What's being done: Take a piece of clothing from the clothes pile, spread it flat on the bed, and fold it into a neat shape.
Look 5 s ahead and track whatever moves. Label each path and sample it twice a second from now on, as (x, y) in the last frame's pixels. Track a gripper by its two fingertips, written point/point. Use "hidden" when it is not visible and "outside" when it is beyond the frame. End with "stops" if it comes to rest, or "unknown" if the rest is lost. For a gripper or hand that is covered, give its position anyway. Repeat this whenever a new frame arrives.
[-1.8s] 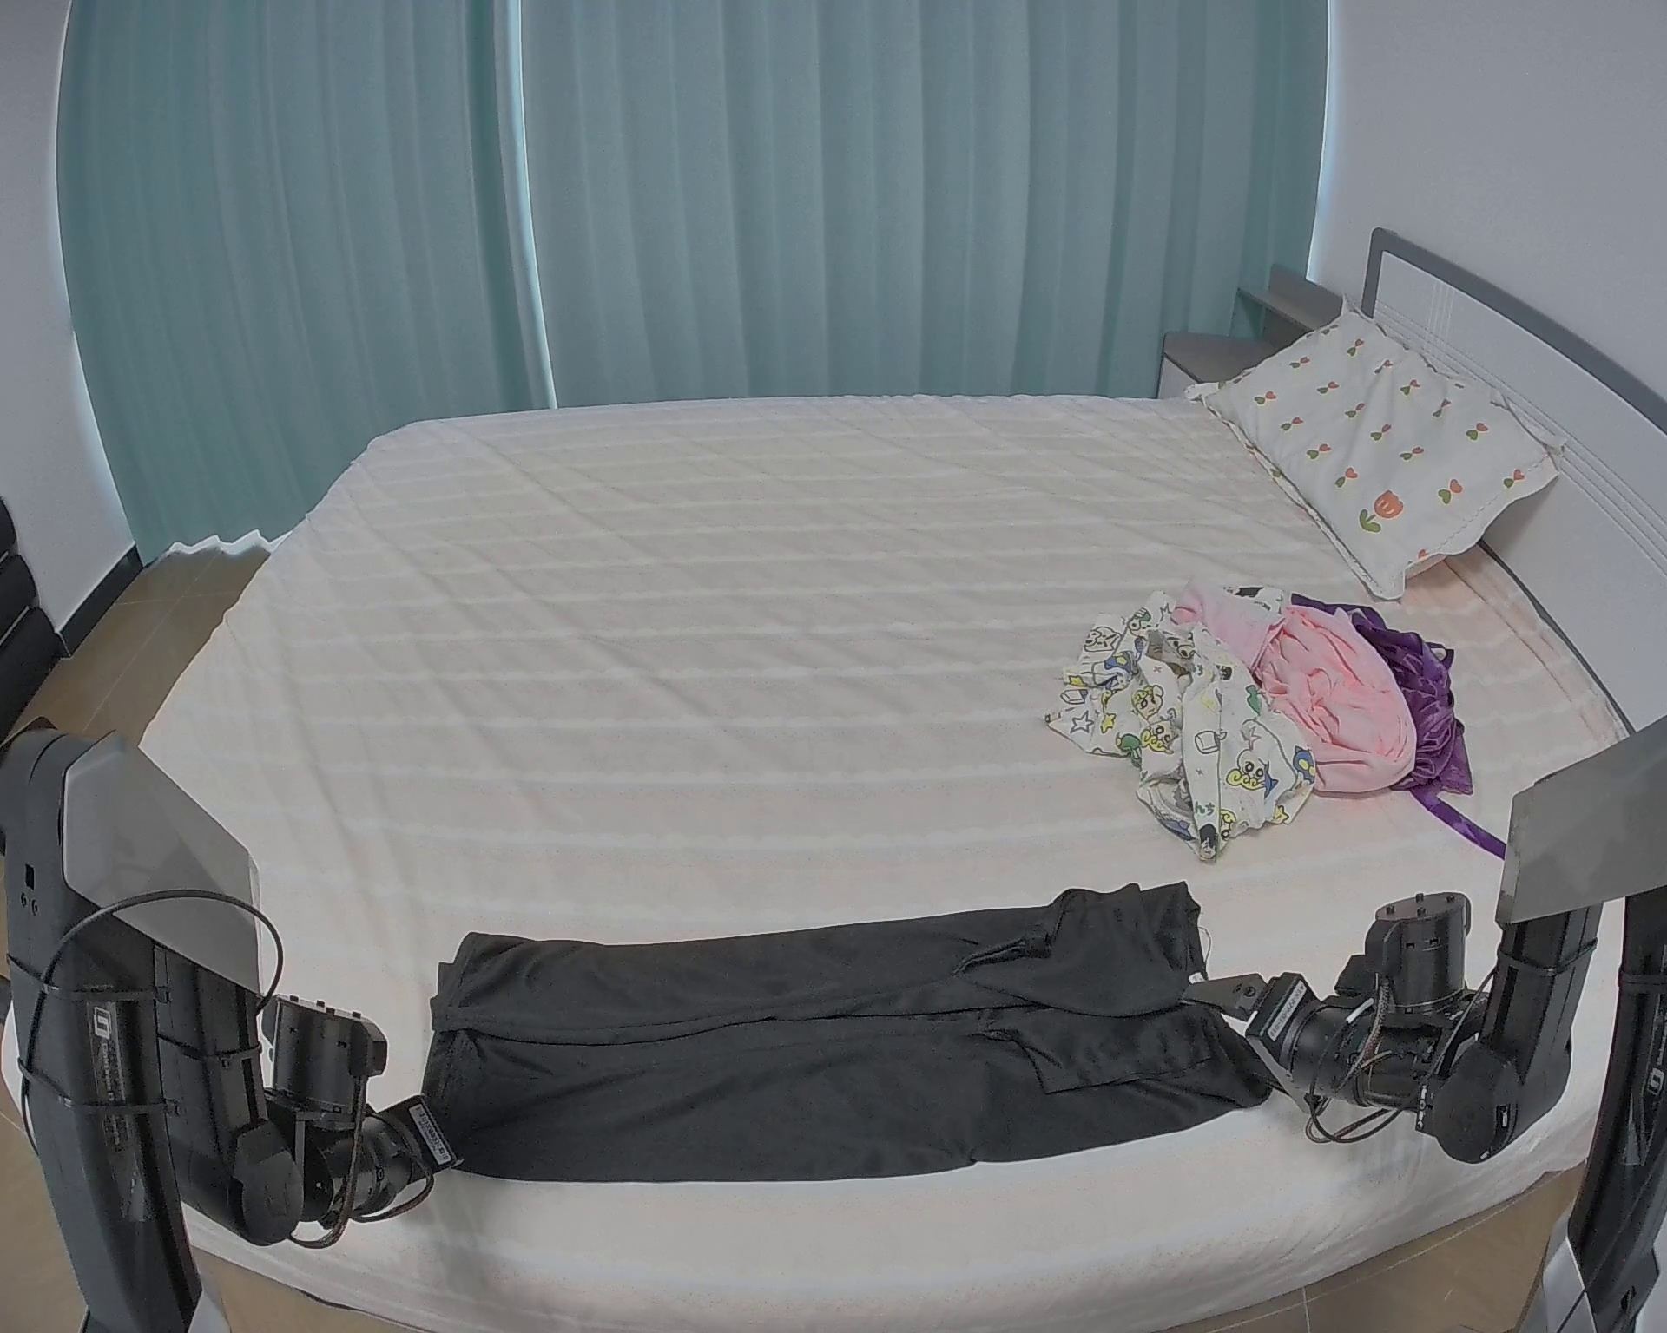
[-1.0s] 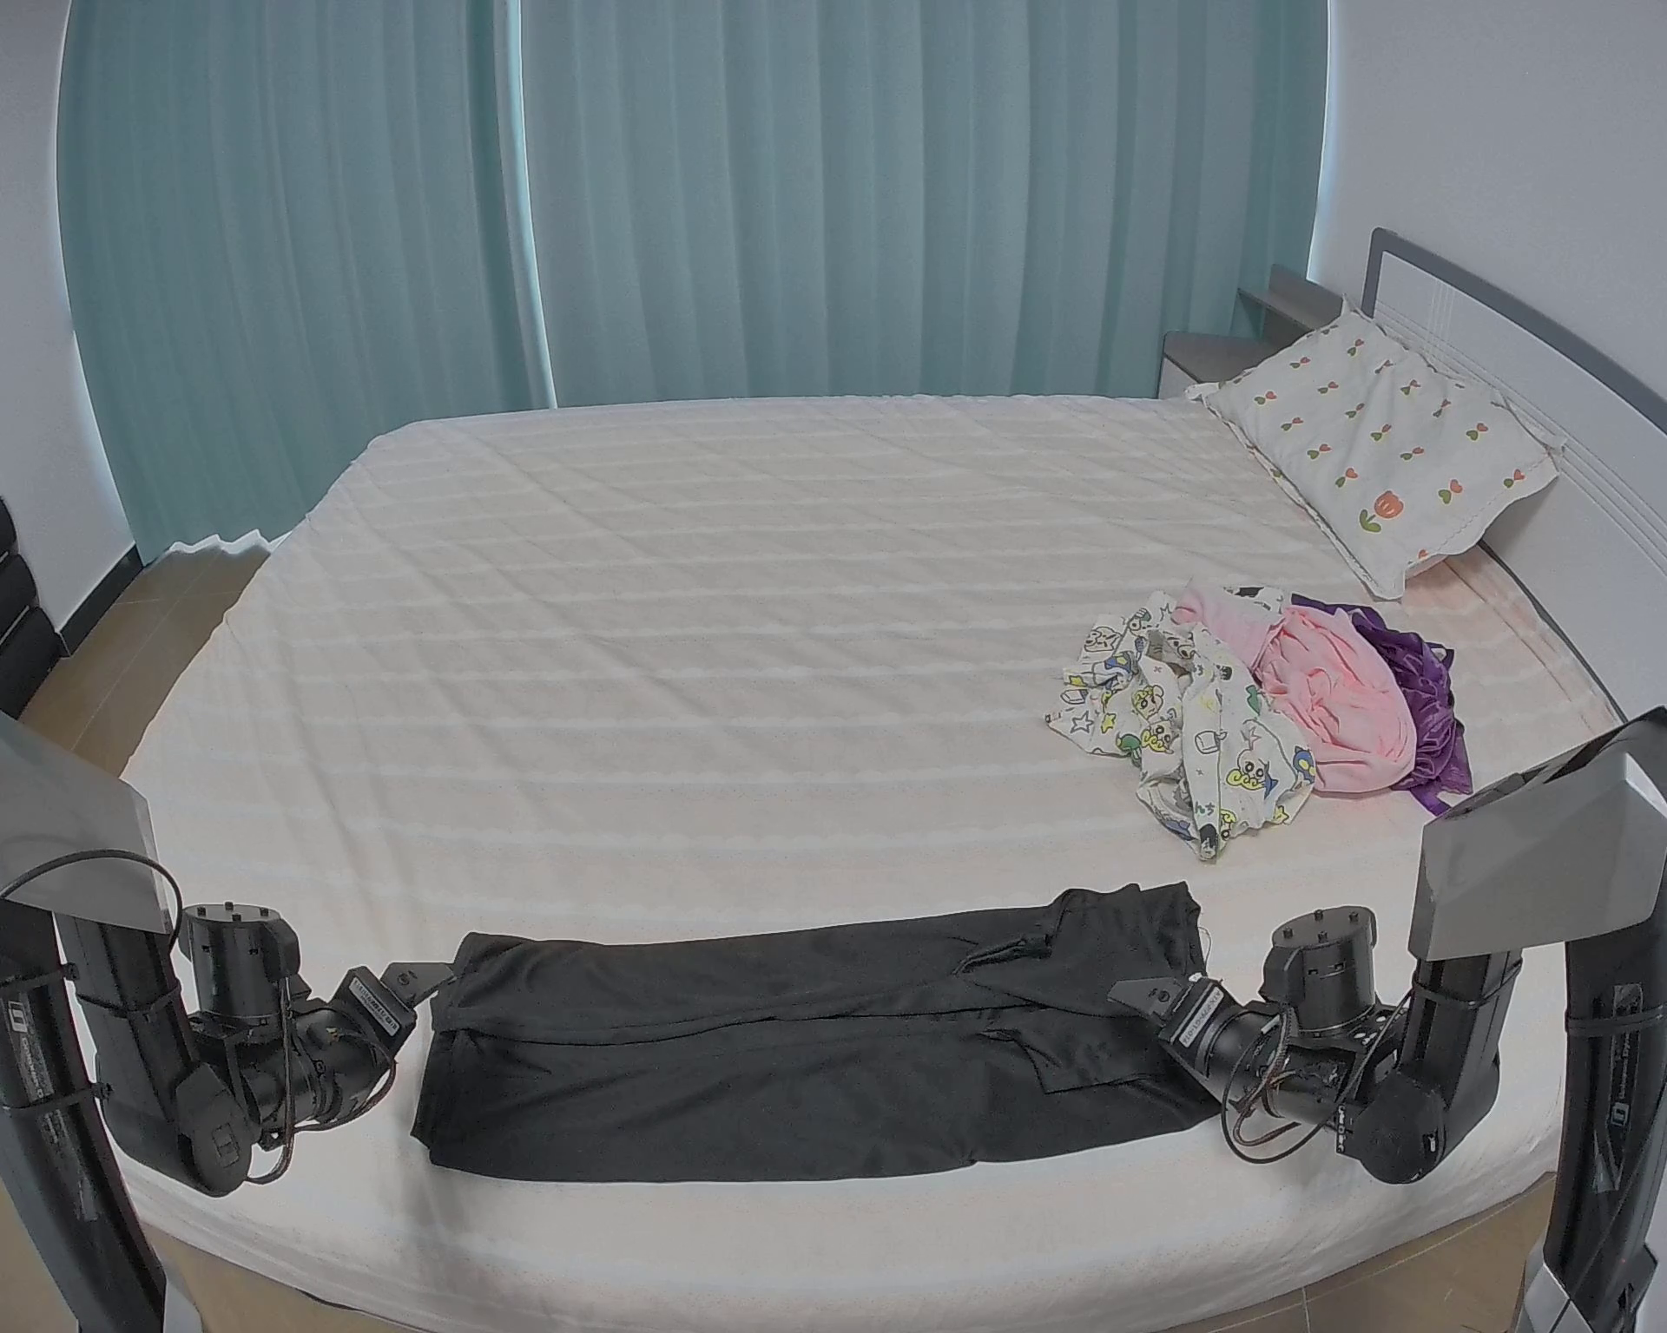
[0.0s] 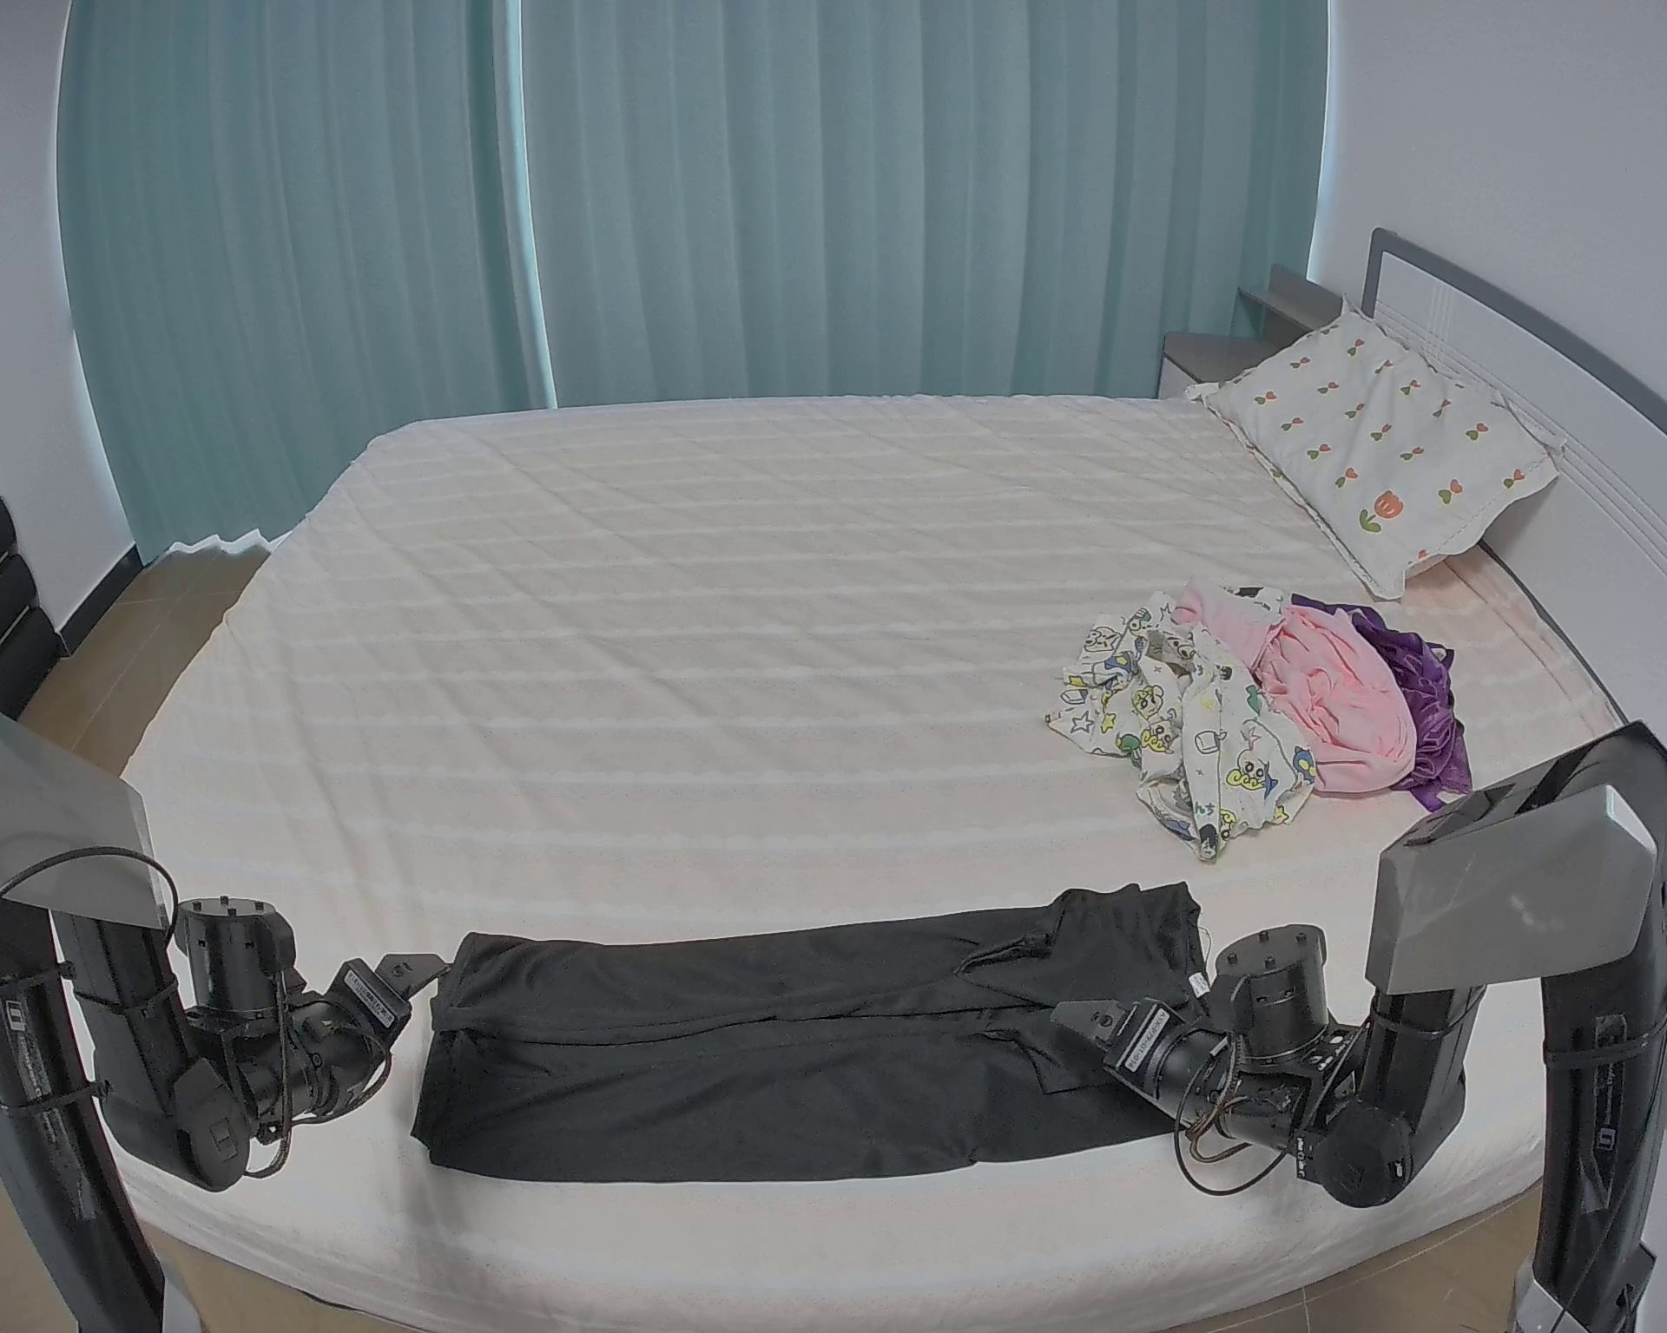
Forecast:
robot's right gripper: (1064, 1007)/(1141, 1066) (1060, 1034)/(1141, 1090) (1066, 1025)/(1145, 1082) (1111, 1052)/(1115, 1055) (1125, 1070)/(1130, 1073) (1102, 1091)/(1176, 1131) (1121, 1022)/(1201, 1077) (1166, 1046)/(1170, 1049) (1197, 1055)/(1201, 1058) (1166, 1016)/(1241, 1075) (1185, 1039)/(1199, 1050)

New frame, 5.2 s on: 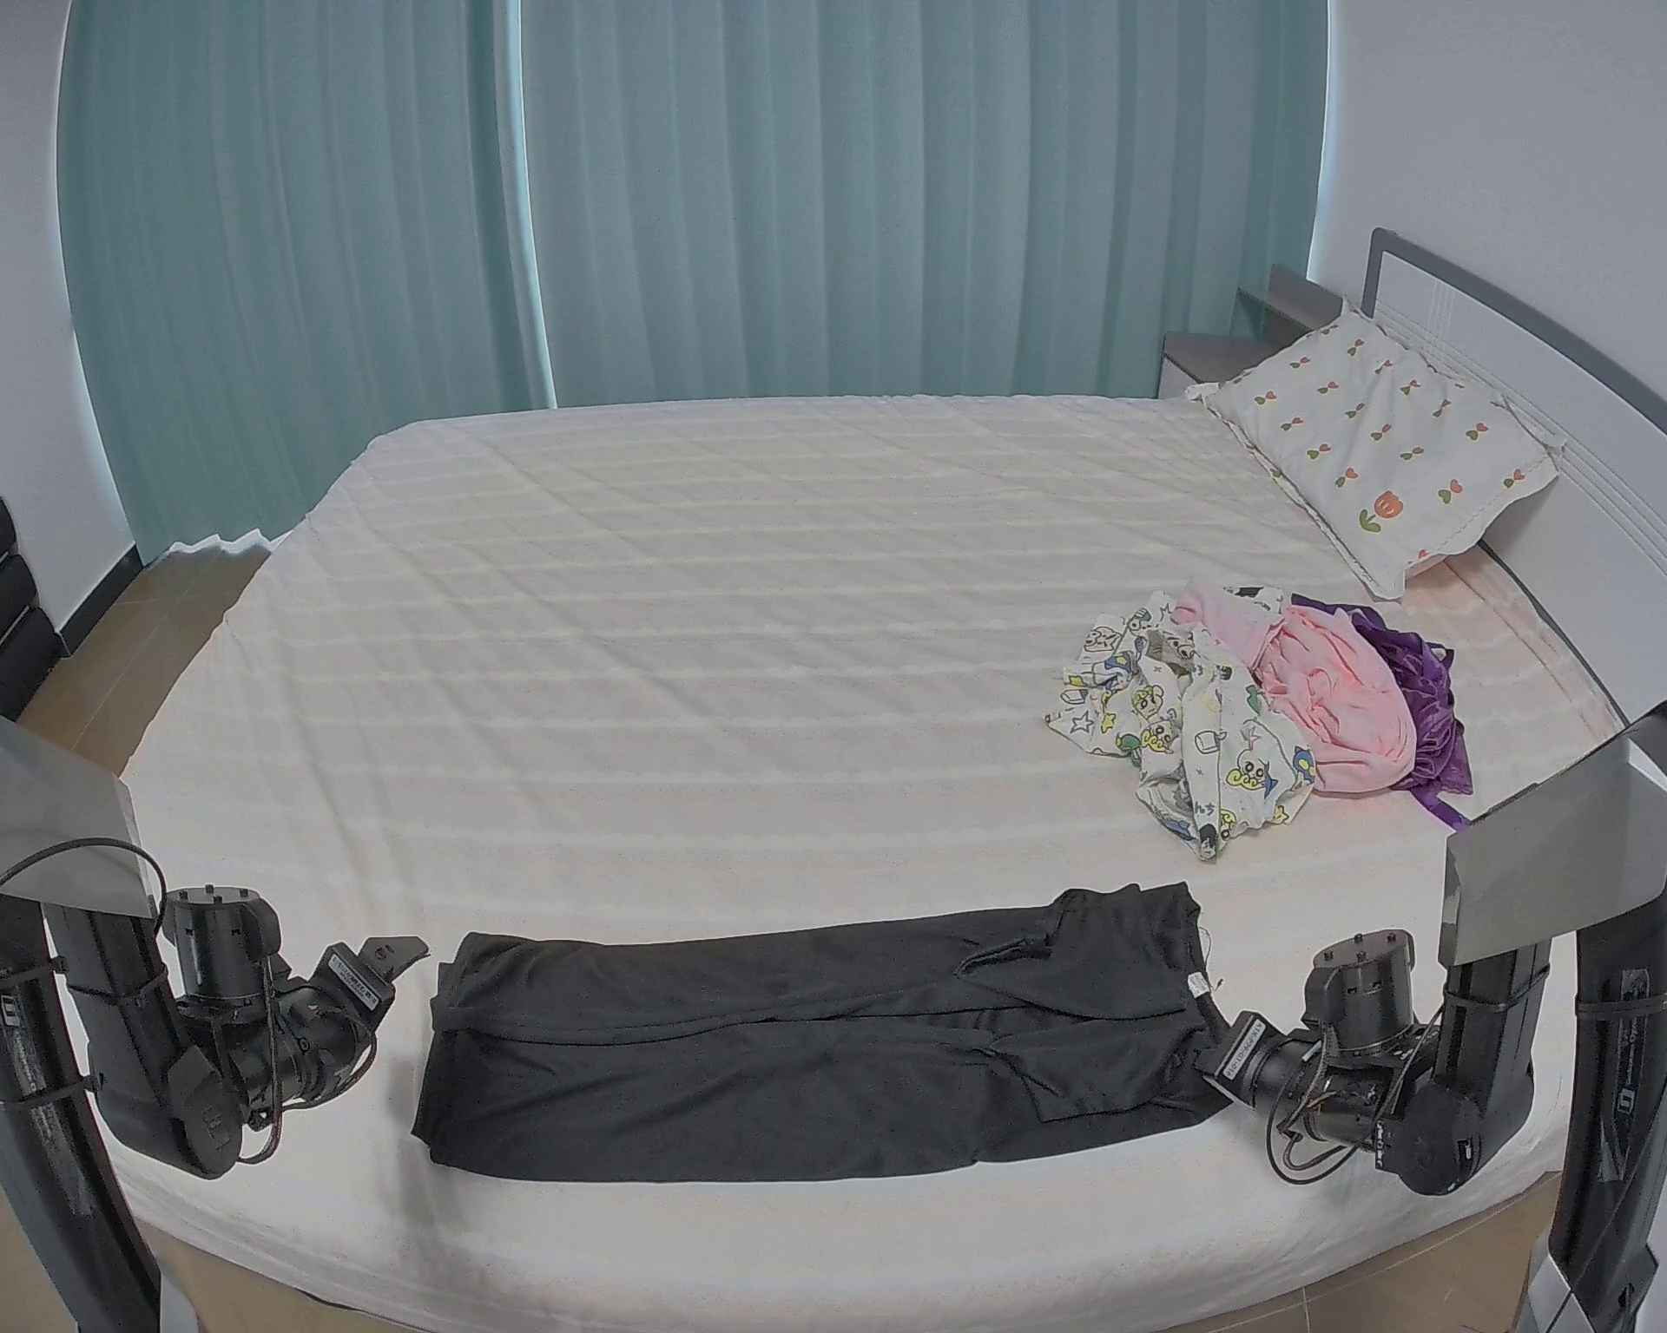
black short-sleeved garment: (833, 1041) (833, 1041) (834, 1050) (835, 1058) (837, 1072) (839, 1101) stops
robot's left gripper: (368, 1033)/(420, 948) (369, 1034)/(421, 949) (373, 1026)/(426, 942) (377, 1018)/(426, 931) (379, 1011)/(426, 922) (413, 998)/(473, 922) (431, 987)/(513, 942) (461, 980)/(471, 975) (426, 971)/(430, 968) stops
robot's right gripper: (1204, 1056)/(1208, 1059) (1216, 1059)/(1248, 1083) (1206, 969)/(1274, 1030) (1200, 935)/(1266, 999) (1198, 944)/(1263, 1009) (1193, 952)/(1260, 1016) (1189, 957)/(1255, 1021) (1187, 958)/(1254, 1021) (1188, 958)/(1255, 1021) (1189, 934)/(1254, 999) (1110, 911)/(1179, 969)

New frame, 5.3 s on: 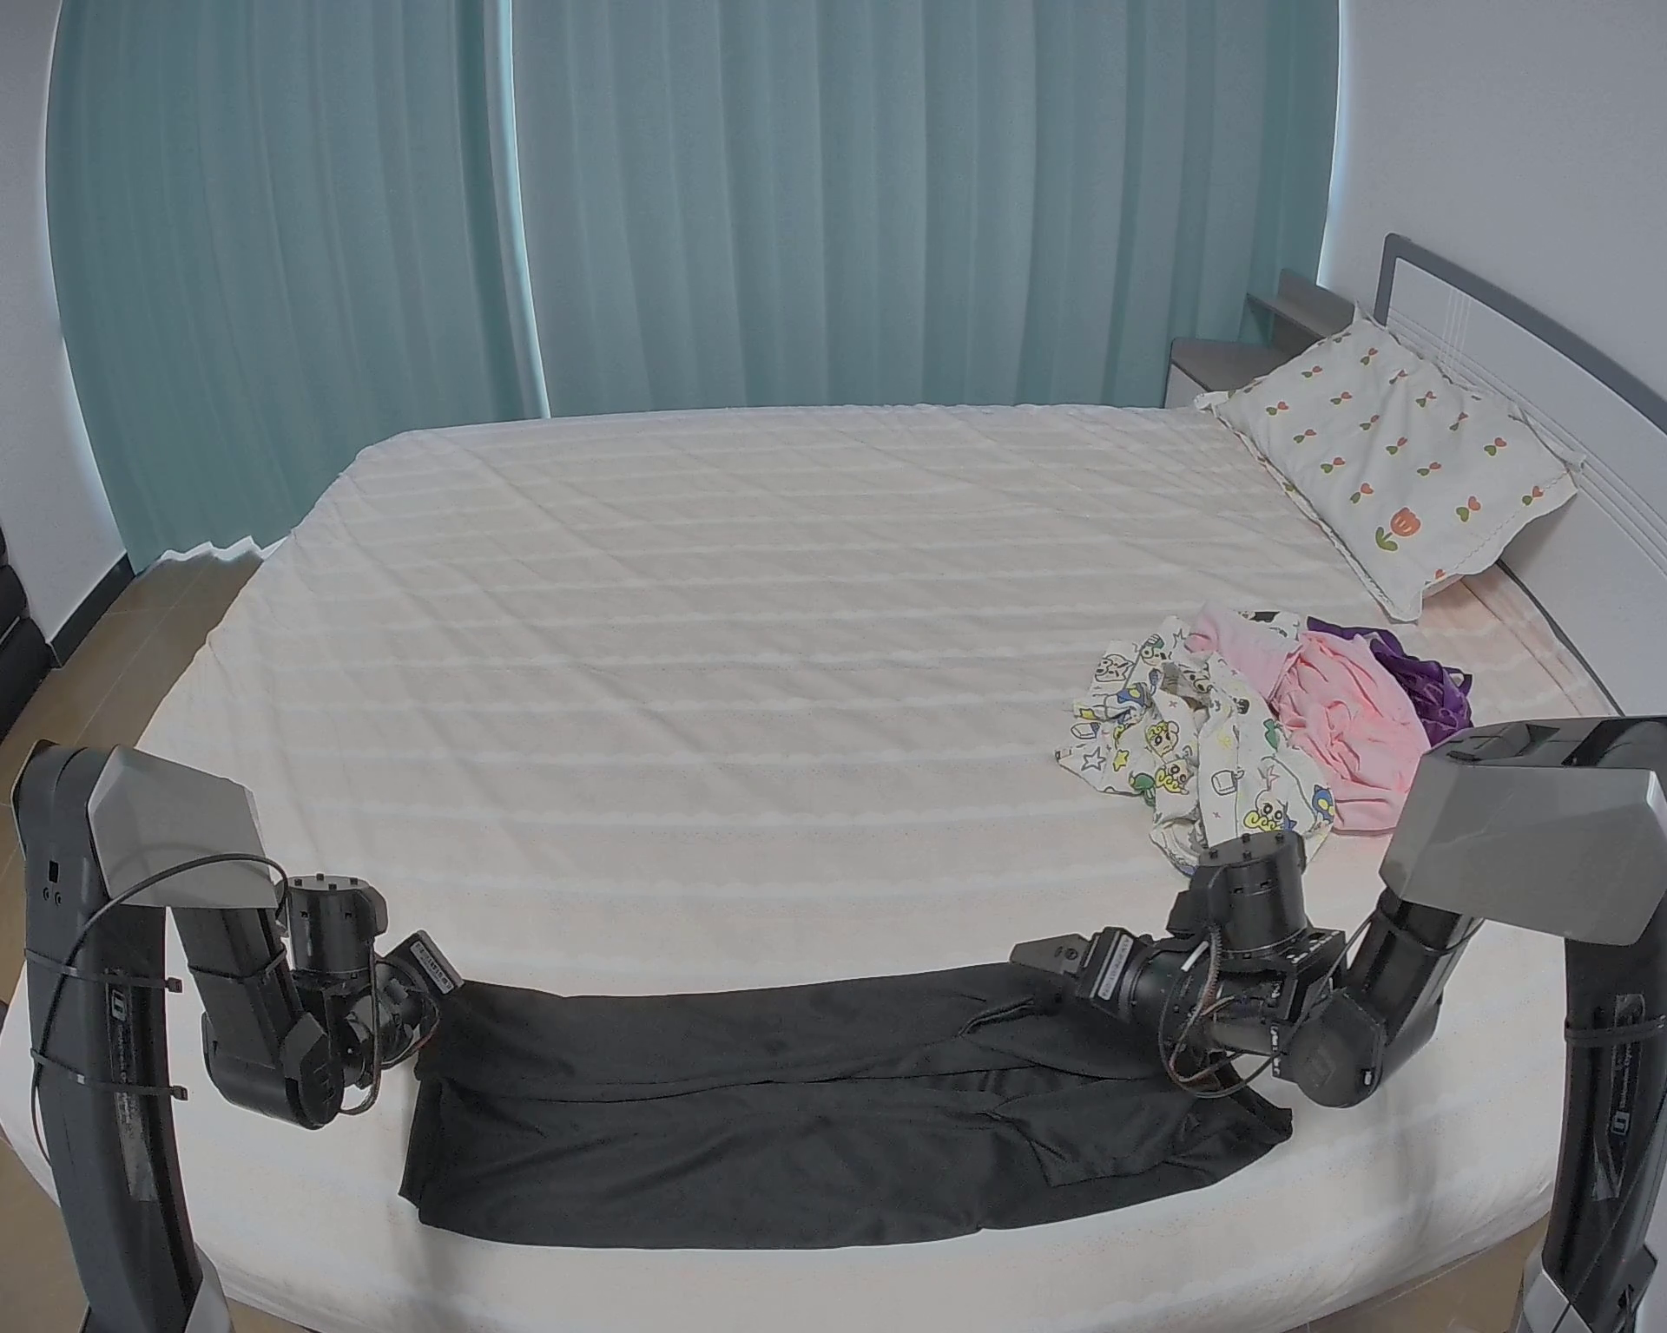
robot's left gripper: (424, 969)/(428, 966) (424, 970)/(428, 967) (423, 971)/(427, 967) (421, 971)/(426, 967) (422, 971)/(426, 967) (421, 970)/(426, 967) (421, 970)/(426, 966) (422, 967)/(426, 964) (421, 966)/(426, 963) (419, 966)/(423, 963) (394, 987)/(461, 933)
robot's right gripper: (1022, 948)/(1102, 997) (947, 958)/(1037, 999) (942, 883)/(1025, 931) (1085, 882)/(1165, 926) (1095, 924)/(1170, 960) (1142, 963)/(1146, 965) (1136, 913)/(1215, 953) (1155, 921)/(1225, 958) (1191, 917)/(1196, 920) (1208, 894)/(1212, 897) (1207, 896)/(1218, 902)

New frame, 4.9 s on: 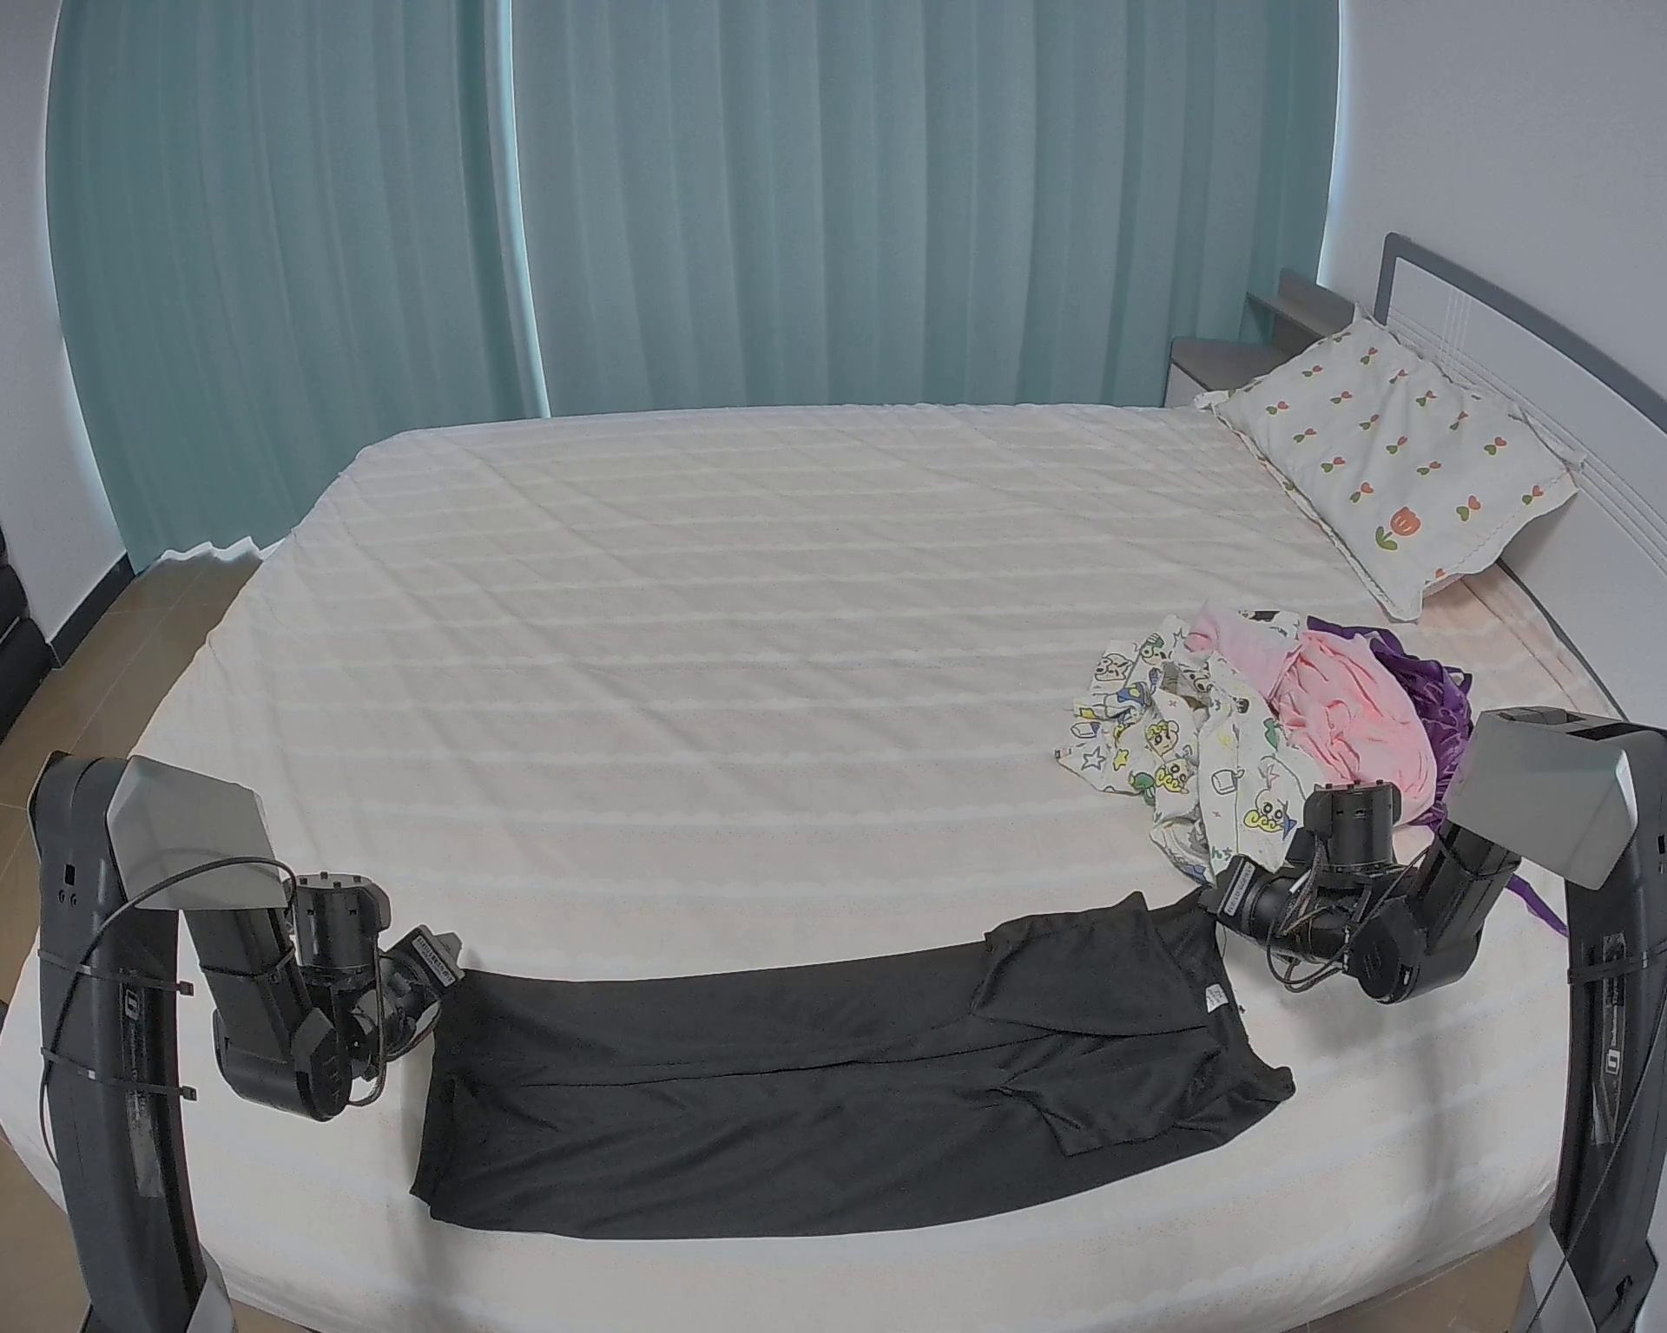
black short-sleeved garment: (844, 1075) (844, 1075) (845, 1046) (846, 1010) (847, 996) stops
robot's left gripper: (405, 979)/(451, 942) (375, 990)/(443, 924) (381, 1058)/(440, 981) (406, 1116)/(473, 1044) (414, 1059)/(485, 992) (437, 1003)/(527, 967) (458, 1008)/(532, 988) (456, 992)/(461, 990) (442, 977)/(449, 975) (399, 1016)/(477, 963) (401, 1025)/(451, 940)
robot's right gripper: (1210, 896)/(1215, 899) (1195, 861)/(1261, 913) (1241, 918)/(1297, 992) (1236, 949)/(1289, 1021) (1223, 948)/(1274, 1024) (1218, 953)/(1269, 1028) (1216, 958)/(1268, 1033) (1216, 958)/(1267, 1033) (1214, 958)/(1266, 1032) (1163, 962)/(1216, 1038) (1070, 991)/(1141, 1058)

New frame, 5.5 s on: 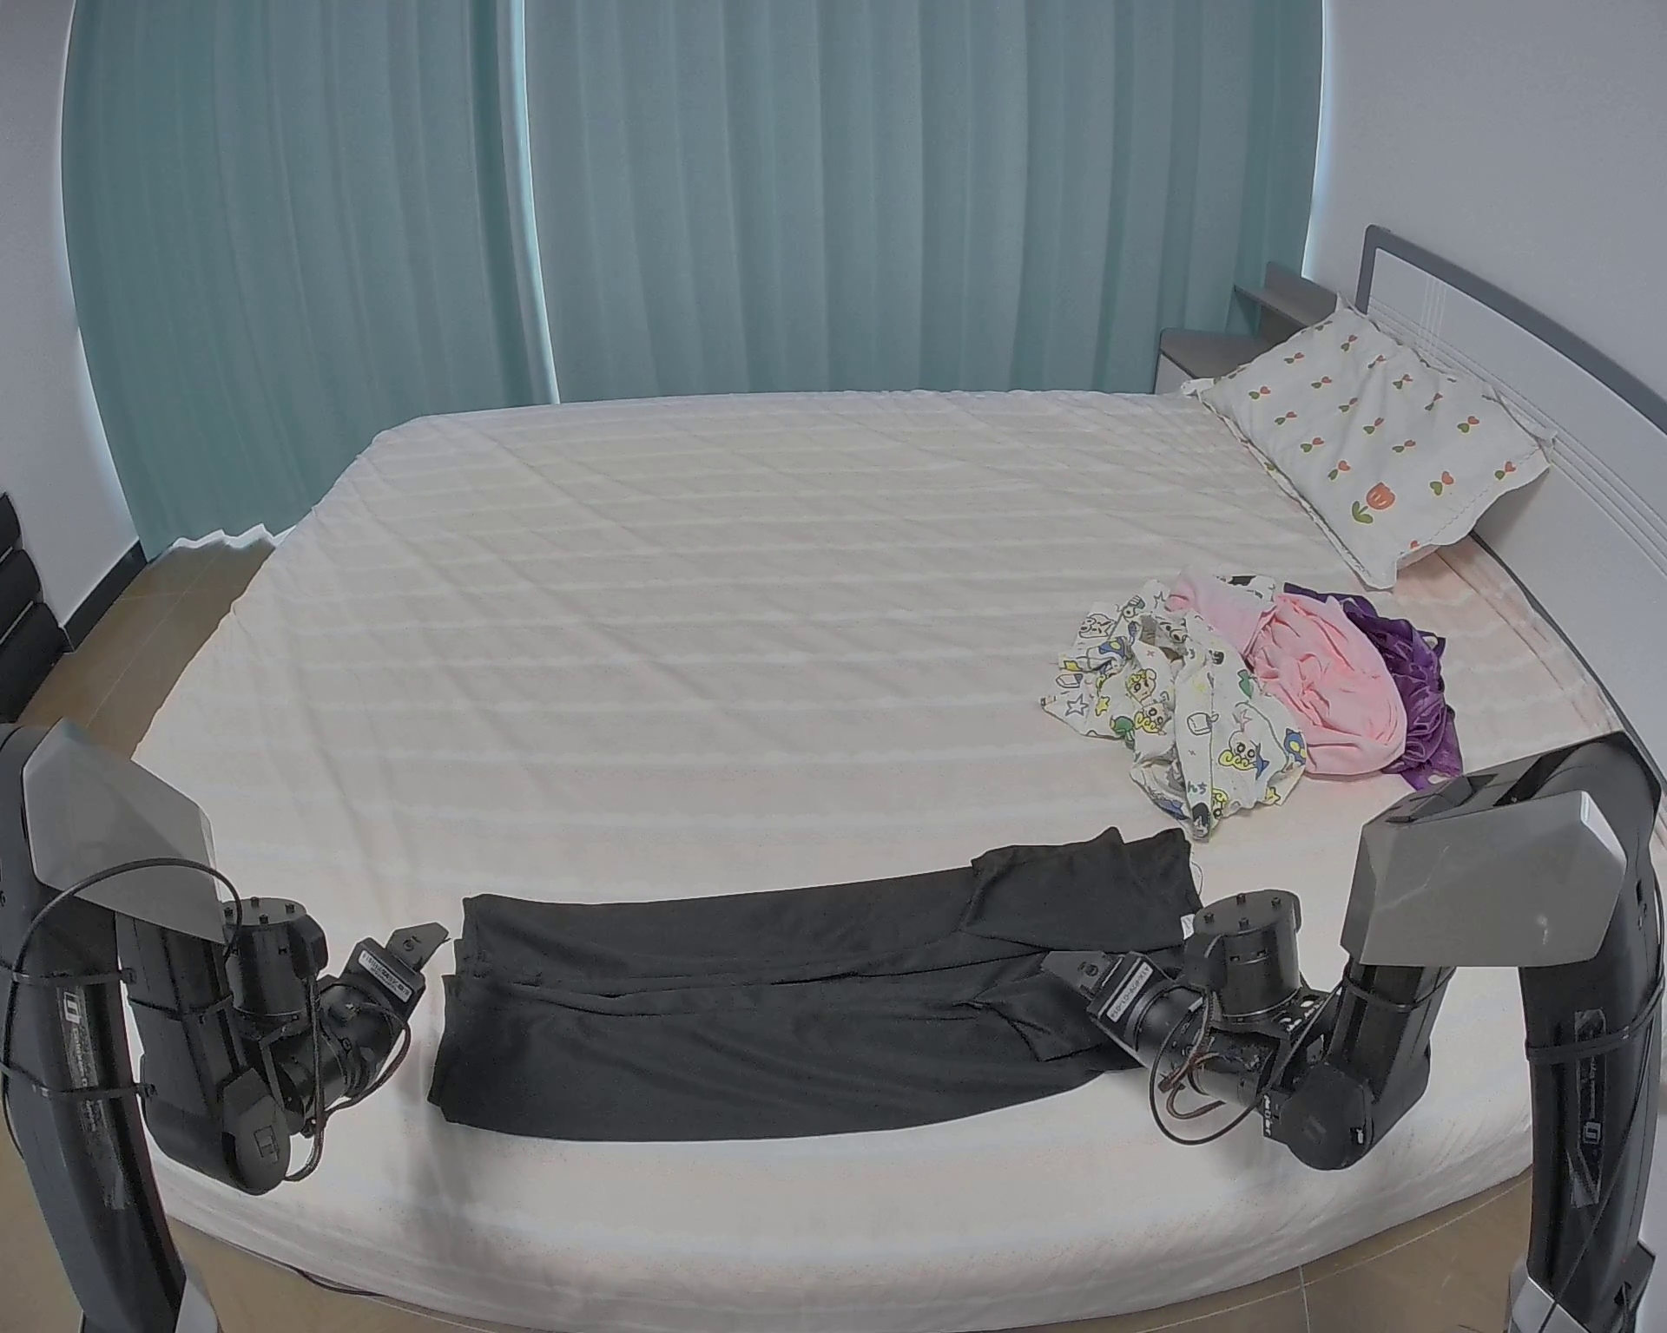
robot's left gripper: (391, 1019)/(439, 933) (386, 1018)/(434, 932) (382, 1017)/(428, 930) (381, 1016)/(428, 929) (382, 1019)/(428, 932) (383, 1022)/(430, 935) (384, 1022)/(431, 936) (383, 1021)/(430, 935) (384, 1021)/(431, 935) (384, 1020)/(431, 934) (409, 995)/(482, 930)
robot's right gripper: (1053, 960)/(1125, 1025) (1051, 912)/(1124, 980) (1053, 953)/(1134, 1013) (1115, 1004)/(1120, 1007) (1128, 986)/(1133, 989) (1128, 1010)/(1174, 1042) (1129, 973)/(1215, 1031) (1106, 957)/(1177, 1004) (1175, 975)/(1179, 978) (1156, 955)/(1196, 986) (1167, 922)/(1237, 988)

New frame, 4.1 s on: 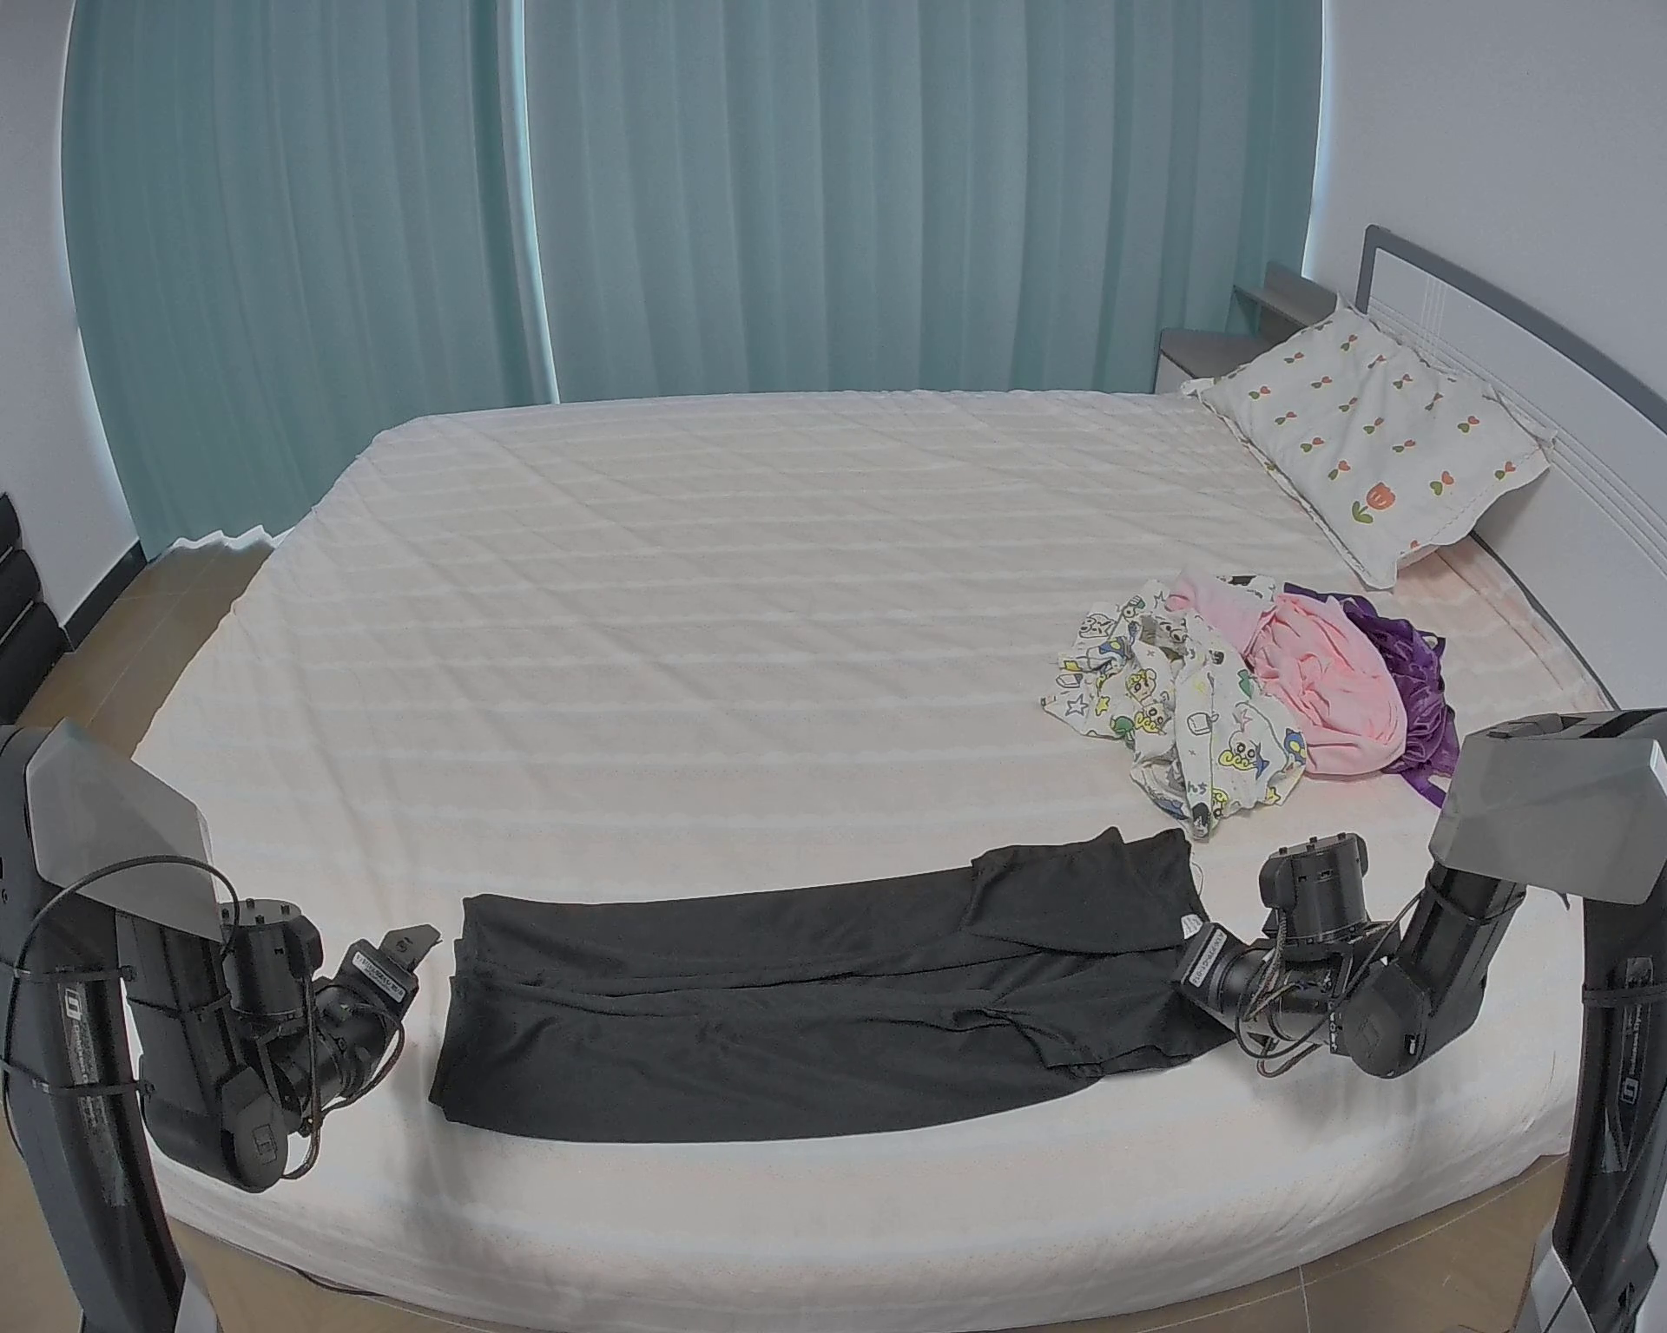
black short-sleeved garment: (839, 997) (839, 997) (839, 997) (839, 997) (839, 997) (839, 997) (814, 998) (782, 999) (751, 1000) stops
robot's left gripper: (384, 1021)/(431, 935) (385, 1015)/(432, 929) (416, 998)/(496, 944) (441, 963)/(537, 943) (451, 978)/(545, 961) (468, 980)/(536, 971) (470, 960)/(477, 959) (385, 925)/(392, 923) (354, 909)/(361, 905) (451, 909)/(460, 906) (542, 912)/(552, 909)
robot's right gripper: (1177, 975)/(1181, 978) (1144, 935)/(1209, 987) (1172, 925)/(1240, 992) (1178, 950)/(1241, 1019) stops

